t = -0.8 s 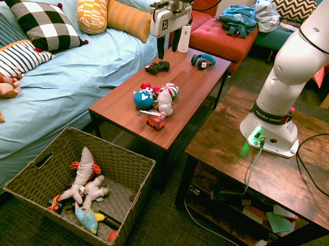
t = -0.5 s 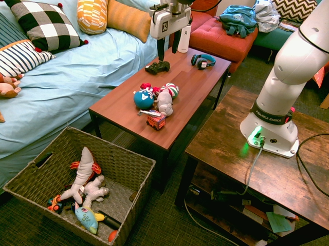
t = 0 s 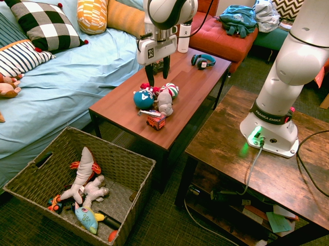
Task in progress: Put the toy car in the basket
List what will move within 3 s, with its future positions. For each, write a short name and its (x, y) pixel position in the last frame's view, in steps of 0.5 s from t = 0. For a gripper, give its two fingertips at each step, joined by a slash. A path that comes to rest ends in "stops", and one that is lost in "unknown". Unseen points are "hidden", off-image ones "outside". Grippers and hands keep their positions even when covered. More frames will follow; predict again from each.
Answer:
red toy fire truck: (155, 120) (155, 120) (155, 120) (155, 120) (153, 119) (126, 118) (99, 124)
robot gripper: (152, 86)/(165, 78) (151, 101)/(163, 91) (149, 115)/(161, 104) (148, 126)/(159, 115) (148, 123)/(156, 113) (118, 123)/(128, 111) (90, 130)/(100, 117)

